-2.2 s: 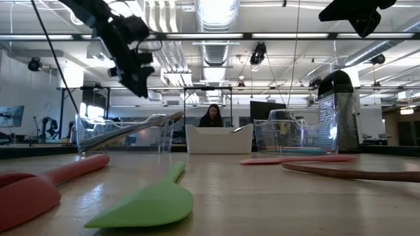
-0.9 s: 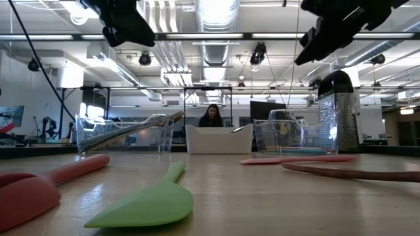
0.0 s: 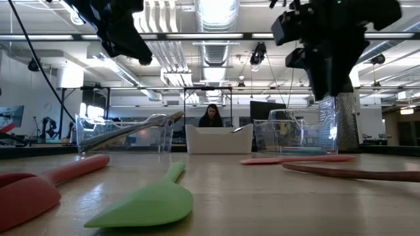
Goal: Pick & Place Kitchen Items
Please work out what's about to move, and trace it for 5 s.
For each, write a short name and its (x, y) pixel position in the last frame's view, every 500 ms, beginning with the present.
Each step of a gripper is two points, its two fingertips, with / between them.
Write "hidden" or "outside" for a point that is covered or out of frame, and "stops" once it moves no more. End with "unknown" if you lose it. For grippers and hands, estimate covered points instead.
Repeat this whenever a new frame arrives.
pink silicone spatula: (297, 159) (297, 159) (297, 159) (297, 159) (297, 159) (297, 159) (297, 159) (291, 156) (283, 150) (279, 135) (278, 90)
robot's left gripper: (151, 59)/(151, 55) (152, 63)/(151, 60) (150, 66)/(150, 63) (151, 65)/(151, 61) (152, 64)/(153, 59) (152, 64)/(153, 59) (150, 68)/(151, 64) (147, 74)/(148, 70) (148, 72)/(149, 68) stops
robot's right gripper: (332, 96)/(319, 100) (357, 72)/(351, 79) (313, 77)/(303, 77) (281, 81)/(271, 83) (274, 116)/(260, 114) (274, 151)/(256, 148) (270, 175)/(250, 171) (260, 173)/(250, 170) (252, 169)/(252, 169) (241, 148)/(240, 148) (239, 90)/(238, 90)

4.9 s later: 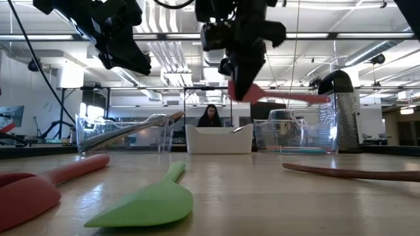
pink silicone spatula: (277, 96) (283, 69) (287, 88) (290, 107) (294, 124) (302, 137) (305, 143) (303, 145) stops
robot's left gripper: (149, 71)/(150, 67) (154, 68)/(155, 64) (154, 72)/(155, 68) (154, 74)/(154, 71) (153, 74)/(154, 71) (153, 74)/(154, 70) (155, 70)/(156, 65) (155, 70)/(156, 65) (156, 69)/(157, 65) stops
robot's right gripper: (239, 100)/(238, 101) (247, 69)/(247, 70) (259, 84)/(259, 84) (261, 115)/(262, 115) (262, 127)/(262, 127) (269, 137)/(269, 136) (271, 144)/(272, 144) (266, 141)/(270, 141) (274, 105)/(278, 107) (294, 41)/(295, 46) (349, 16)/(344, 25)

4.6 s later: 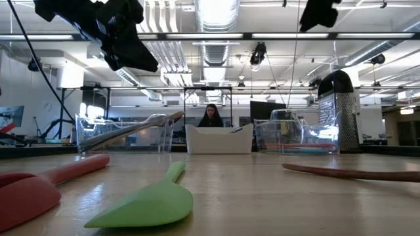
knife with cream handle: hidden hidden hidden hidden hidden hidden hidden hidden hidden (392, 166) (349, 109)
dark wooden spoon: (361, 174) (361, 174) (361, 174) (361, 174) (361, 174) (361, 174) (361, 174) (361, 174) (357, 173) (348, 172) (348, 172)
robot's right gripper: (299, 28)/(300, 34) (366, 29)/(359, 37) outside/(415, 105) outside outside outside/(408, 127) outside/(412, 134) outside outside outside outside

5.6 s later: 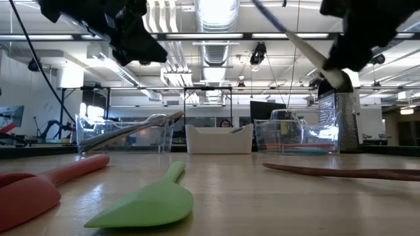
knife with cream handle: (297, 41) (279, 19) (265, 2) hidden hidden hidden hidden hidden (242, 28) (222, 68) (217, 88)
robot's left gripper: (165, 59)/(166, 54) (194, 25)/(195, 19) outside outside outside outside outside outside (251, 41)/(251, 39) (221, 78)/(222, 77) (216, 93)/(217, 92)
robot's right gripper: (328, 74)/(326, 78) (268, 9)/(267, 14) outside outside outside outside outside outside/(263, 11) (320, 78)/(323, 87) (320, 86)/(322, 89) (319, 87)/(322, 89)

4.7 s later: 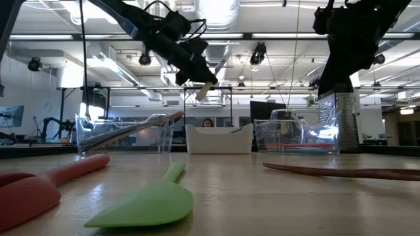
knife with cream handle: (214, 75) (218, 96) (221, 110) (221, 115) (220, 124) (219, 128) (218, 131) (217, 134) stops
robot's left gripper: (215, 82)/(216, 81) (216, 103)/(217, 102) (217, 121)/(218, 121) (218, 122)/(219, 122) (216, 133)/(217, 133) (216, 134)/(219, 133) (212, 108)/(217, 106) (184, 49)/(185, 42) (158, 0)/outside (109, 41)/(68, 36) (92, 113)/(40, 118)
robot's right gripper: (320, 87)/(323, 89) (318, 86)/(321, 88) (310, 81)/(314, 81) (302, 74)/(306, 75) (301, 74)/(305, 74) (301, 74)/(305, 75) (302, 74)/(305, 75) (302, 74)/(305, 75) (302, 74)/(304, 74) (302, 74)/(304, 74) (299, 72)/(303, 73)

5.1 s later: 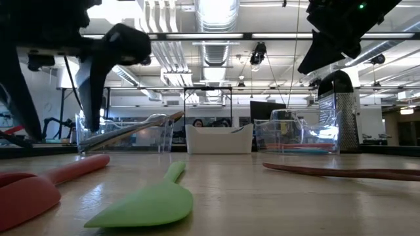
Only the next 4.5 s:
red slotted spoon: (38, 188) (37, 192) (37, 195) (42, 196) (43, 177) (75, 133) (133, 86) (165, 59) (165, 73) (160, 84)
robot's left gripper: (92, 126)/(41, 133) (91, 181)/(43, 190) (54, 215)/(25, 220) (44, 211)/(29, 213) (3, 166)/outside (38, 159)/(26, 156) (87, 123)/(78, 119) (156, 65)/(153, 63) (161, 78)/(162, 77) (155, 91)/(155, 90)
robot's right gripper: (299, 72)/(303, 73) (298, 71)/(301, 72) (298, 71)/(301, 72) (298, 71)/(301, 72) (298, 71)/(301, 72) (297, 70)/(300, 71) (299, 72)/(301, 73) (299, 73)/(301, 74) (300, 74)/(302, 75) (305, 82)/(306, 83)

